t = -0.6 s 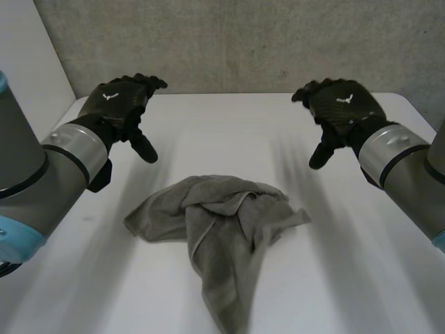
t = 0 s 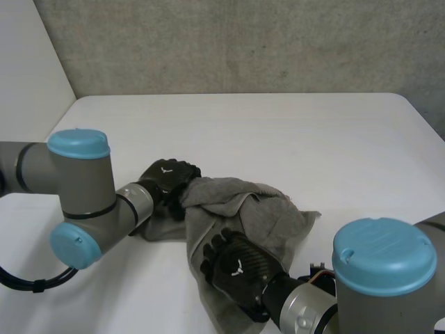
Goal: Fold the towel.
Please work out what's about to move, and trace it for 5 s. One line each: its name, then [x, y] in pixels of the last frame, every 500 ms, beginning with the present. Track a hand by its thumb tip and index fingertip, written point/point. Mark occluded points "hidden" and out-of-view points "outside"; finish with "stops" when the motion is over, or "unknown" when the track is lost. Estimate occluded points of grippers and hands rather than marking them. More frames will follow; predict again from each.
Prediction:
grey towel: [224, 235] [236, 230] [248, 225] [248, 223] [245, 224] [239, 223] [232, 222] [225, 221] [237, 145] [254, 49] [223, 147]
left robot hand: [179, 216]/[199, 175] [179, 229]/[198, 181] [178, 241]/[196, 188] [198, 229]/[222, 179] [238, 242]/[266, 203] [225, 232]/[251, 198] [200, 217]/[220, 186] [175, 201]/[190, 174] outside outside [117, 179]/[128, 136]
right robot hand: [240, 306]/[206, 273] [276, 257]/[251, 222] [312, 209]/[296, 172] [334, 205]/[319, 165] [351, 226]/[335, 185] [346, 240]/[330, 200] [335, 251]/[318, 215] [325, 263]/[307, 230] outside outside [321, 177]/[306, 152]

